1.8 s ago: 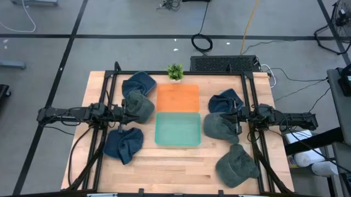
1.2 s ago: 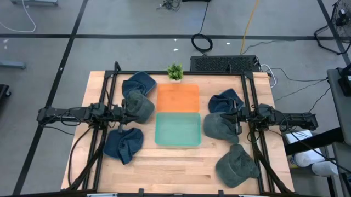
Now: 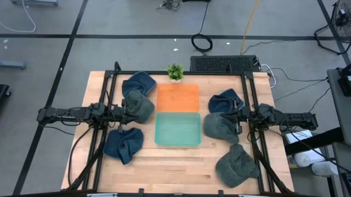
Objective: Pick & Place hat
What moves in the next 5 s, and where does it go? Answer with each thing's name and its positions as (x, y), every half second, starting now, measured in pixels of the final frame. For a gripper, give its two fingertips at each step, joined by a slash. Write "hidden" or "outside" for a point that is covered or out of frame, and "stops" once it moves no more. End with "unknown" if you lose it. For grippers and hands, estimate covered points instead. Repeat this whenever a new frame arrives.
robot's right gripper: (218, 117)/(218, 117) (218, 118)/(218, 116) (219, 120)/(218, 112) (220, 121)/(218, 110) (222, 110)/(222, 99) (222, 105)/(222, 93) (222, 102)/(222, 90) (218, 106)/(217, 94) (213, 112)/(212, 102) (203, 112)/(204, 107) (195, 110)/(197, 109)

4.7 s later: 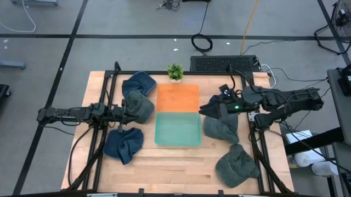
robot's right gripper: (198, 111)/(199, 108) (195, 111)/(198, 110) (202, 113)/(208, 111) (213, 113)/(220, 111) (227, 115)/(236, 113) (229, 117)/(239, 115) (221, 120)/(231, 118) (220, 124)/(229, 122) (217, 125)/(225, 123) (221, 124)/(221, 124) (220, 124)/(220, 124)

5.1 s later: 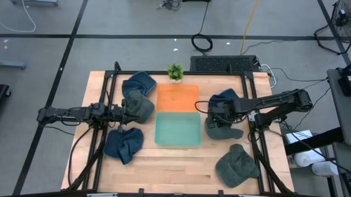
grey-green baseball cap: (222, 127) (224, 124) (227, 122) (225, 122) (211, 120) (195, 110) (185, 97) (180, 90) (176, 82) (175, 78) (176, 82)
robot's right gripper: (220, 124)/(220, 124) (218, 121)/(218, 121) (228, 120)/(228, 120) (223, 118)/(223, 118) (210, 117)/(210, 117) (192, 106)/(192, 106) (187, 91)/(187, 91) (184, 85)/(184, 85) (173, 76)/(173, 76) (175, 74)/(175, 74) (177, 78)/(177, 78)

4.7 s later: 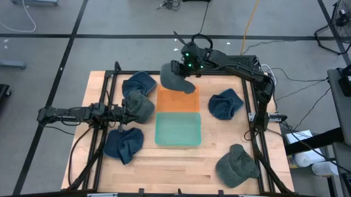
grey-green baseball cap: (175, 78) (176, 85) (177, 91) (178, 97) (183, 101) stops
robot's right gripper: (176, 74)/(176, 74) (177, 83)/(177, 83) (176, 89)/(176, 89) (177, 92)/(177, 92) (181, 96)/(181, 96) (180, 97)/(180, 97) (176, 98)/(183, 98) (174, 97)/(185, 98) (174, 98)/(184, 96) (179, 94)/(187, 89) (192, 89)/(200, 83)

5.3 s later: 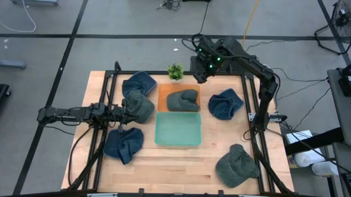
robot's right gripper: (199, 83)/(207, 77) (199, 84)/(208, 77) (194, 100)/(202, 93) (193, 121)/(203, 113) (199, 143)/(208, 133) (225, 159)/(234, 149) (247, 166)/(256, 156) (246, 169)/(255, 159) (239, 174)/(248, 164) (236, 172)/(244, 163) (233, 173)/(240, 164)

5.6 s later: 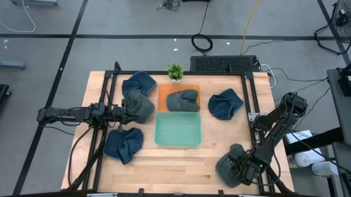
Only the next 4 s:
grey-green baseball cap: (236, 166) (236, 166) (235, 165) (233, 161) (233, 159) (234, 156) (223, 151) (193, 136) (179, 115)
robot's right gripper: (235, 171)/(239, 167) (236, 170)/(237, 169) (236, 169)/(236, 169) (236, 165)/(236, 165) (237, 162)/(237, 162) (241, 160)/(241, 160) (224, 154)/(224, 154) (189, 134)/(189, 134) (179, 113)/(179, 113)

